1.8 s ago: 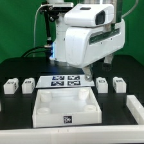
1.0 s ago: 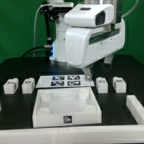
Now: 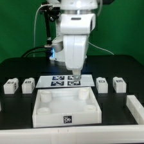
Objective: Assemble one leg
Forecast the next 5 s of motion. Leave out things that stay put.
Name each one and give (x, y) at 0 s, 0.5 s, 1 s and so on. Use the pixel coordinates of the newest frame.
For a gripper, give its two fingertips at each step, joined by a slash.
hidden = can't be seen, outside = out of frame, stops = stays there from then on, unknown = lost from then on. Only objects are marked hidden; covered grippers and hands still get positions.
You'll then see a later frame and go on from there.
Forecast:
white square tabletop: (67, 107) (67, 107) (67, 107) (65, 108) (66, 109) (80, 112) (100, 115) (103, 115) stops
gripper: (78, 79)/(79, 70) (69, 97)/(68, 87) (67, 98)/(66, 92) (67, 95)/(67, 94) (67, 95)/(67, 94) (80, 98)/(80, 97) (97, 102)/(97, 101) (100, 102)/(100, 101) (101, 105)/(99, 98) (101, 107)/(98, 96) (101, 96)/(101, 86)

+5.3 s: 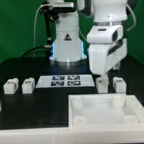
white table leg with tags: (119, 85) (119, 85) (119, 85) (119, 85) (119, 85) (119, 85) (120, 85) (123, 84) (123, 84) (122, 75) (120, 63)
gripper: (107, 84)/(114, 76) (108, 82)/(125, 76) (114, 82)/(135, 78) (113, 79)/(133, 76) (113, 79)/(133, 77) (113, 81)/(133, 80) (113, 84)/(132, 83) (118, 84)/(127, 84) (118, 84)/(126, 84) (115, 73)/(124, 71) (113, 65)/(124, 62)

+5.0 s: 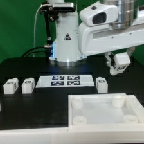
white table leg with tags: (120, 63) (117, 66) (116, 67) (119, 78) (135, 97) (136, 99) (133, 101) (132, 105) (131, 105) (130, 104) (130, 104)
gripper: (113, 65)/(124, 62) (109, 66)/(120, 64) (105, 68)/(117, 67) (111, 74)/(123, 73) (127, 94)/(139, 92) (130, 97)/(142, 95) (126, 99)/(137, 97) (125, 104)/(137, 102) (122, 105)/(140, 102) (118, 106)/(143, 101) (118, 99)/outside

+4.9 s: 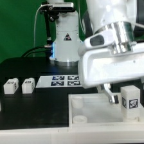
gripper: (118, 105)/(143, 99) (120, 92)/outside (119, 98)/outside (119, 101)/(143, 94) (123, 98)/(138, 97) (128, 98)/(138, 102) (134, 97)/(140, 103) (121, 97)/outside (116, 103)/outside (125, 103)/(140, 102) (126, 101)/(136, 105)

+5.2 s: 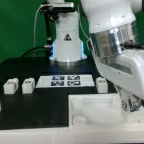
gripper: (127, 101)/(134, 105) (123, 99)/(141, 107) (120, 102)/outside (121, 105)/outside (125, 103)/(139, 104) (129, 102)/(136, 107) (125, 100)/(143, 108) (118, 103)/outside (118, 106)/outside (124, 104)/(139, 103) (125, 101)/(135, 105)

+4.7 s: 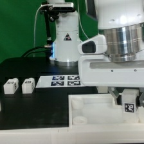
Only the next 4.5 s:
white square tabletop: (103, 115) (103, 115) (103, 115) (103, 115) (103, 115) (101, 113) (95, 108) (95, 109) (95, 111) (95, 111)
white table leg with tags: (130, 107) (131, 107) (132, 107) (132, 107) (132, 107) (128, 107) (119, 106) stops
gripper: (123, 104)/(137, 105) (128, 100)/(134, 106) (127, 100)/(134, 107) (119, 100)/outside (117, 104)/outside (124, 103)/(138, 103) (114, 101)/(126, 105) (109, 101)/(121, 105) (112, 91)/(138, 99) (111, 93)/(137, 101)

